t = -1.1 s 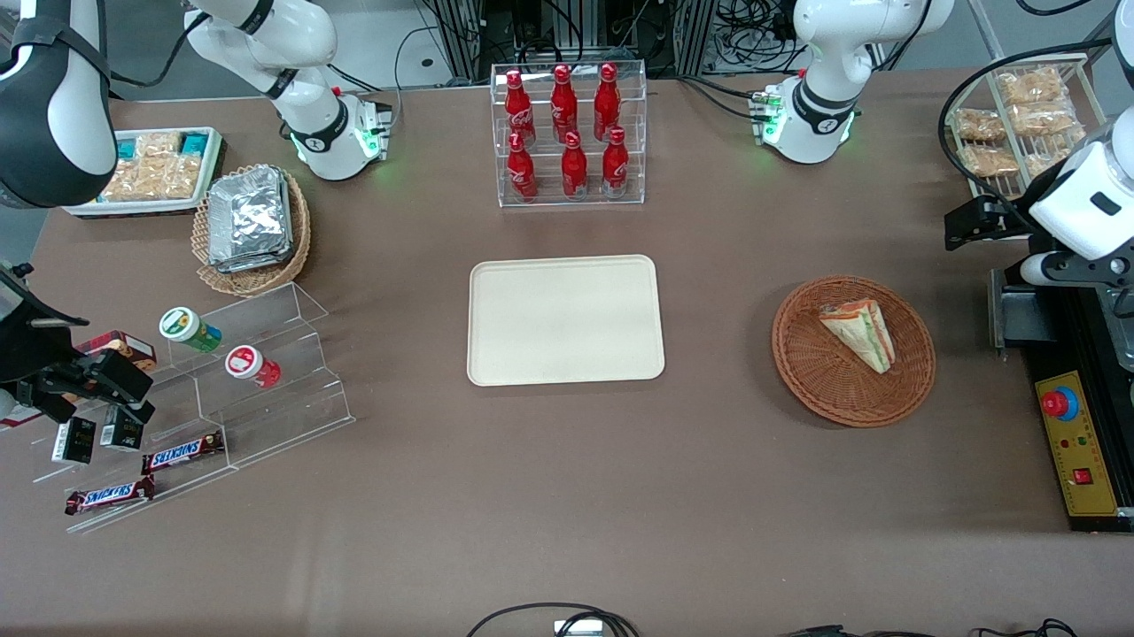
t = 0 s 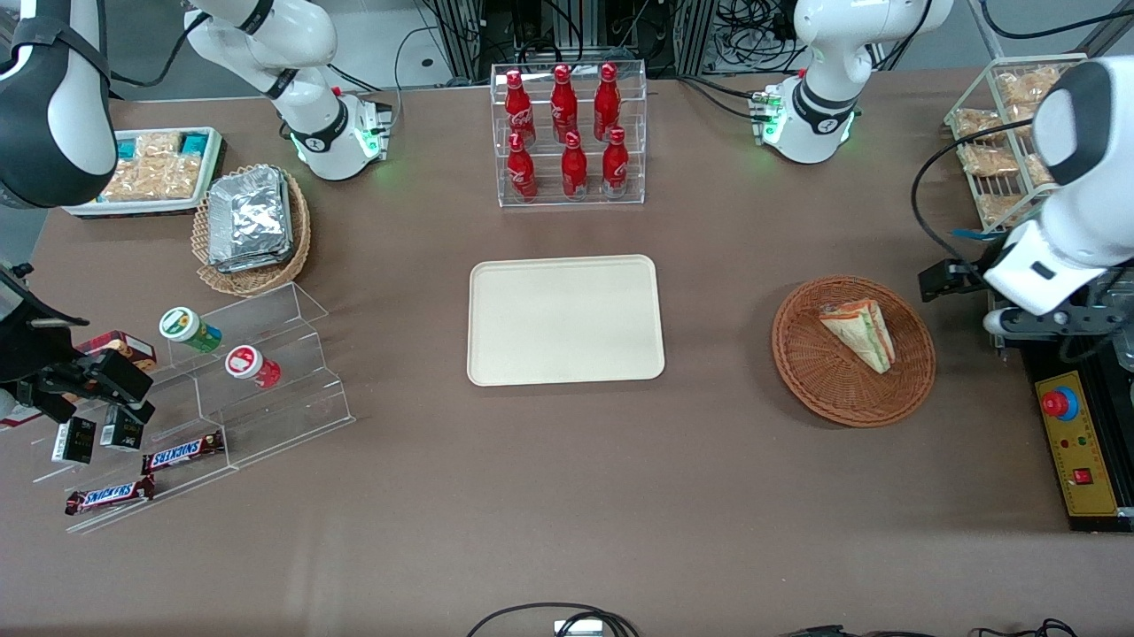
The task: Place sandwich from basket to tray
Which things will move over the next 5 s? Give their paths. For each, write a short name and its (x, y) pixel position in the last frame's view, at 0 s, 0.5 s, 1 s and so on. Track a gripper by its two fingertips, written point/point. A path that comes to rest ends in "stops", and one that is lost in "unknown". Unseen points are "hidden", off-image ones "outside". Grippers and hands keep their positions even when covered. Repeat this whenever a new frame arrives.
wrapped triangular sandwich: (861, 333) (861, 333) (861, 333) (861, 333) (861, 333) (855, 332) (842, 331) (789, 329) (711, 325) (649, 320) (624, 313)
gripper: (927, 296)/(992, 294) (893, 306)/(946, 293) (869, 319)/(912, 299) (852, 326)/(891, 306) (851, 328)/(874, 313) (858, 326)/(869, 319) (844, 319)/(854, 315) (780, 310)/(791, 308) (696, 302)/(707, 301) (637, 303)/(646, 304) (617, 299)/(626, 300)

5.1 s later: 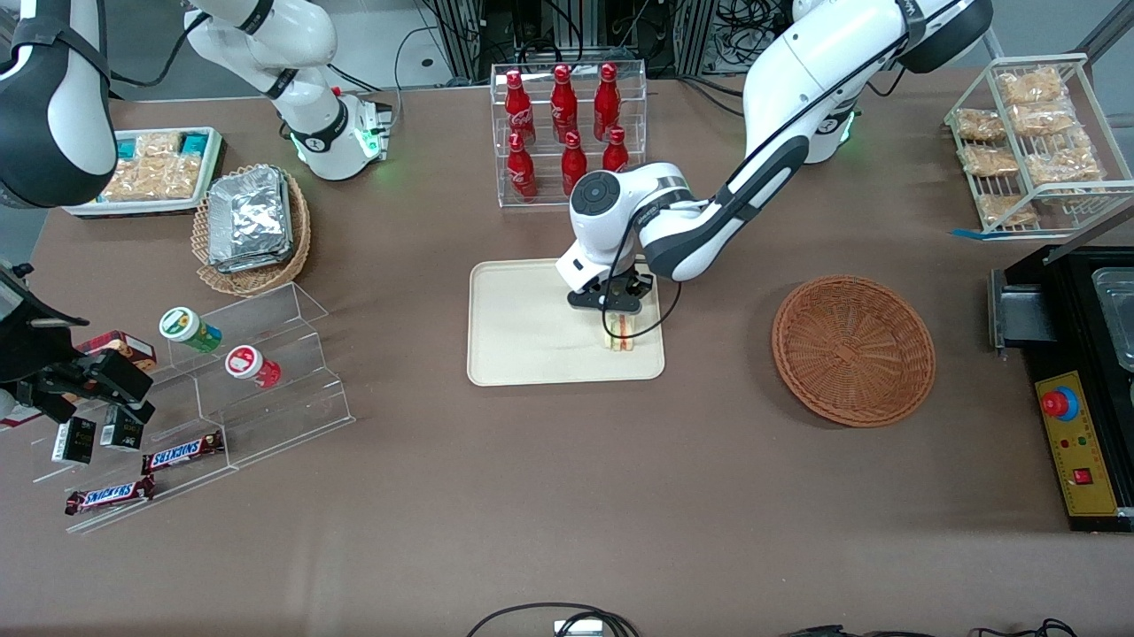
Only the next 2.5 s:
gripper: (616, 300)/(625, 301) (607, 297)/(629, 298) (593, 305)/(638, 303) (615, 341)/(663, 330) (695, 364)/(747, 343) (788, 338)/(848, 321)

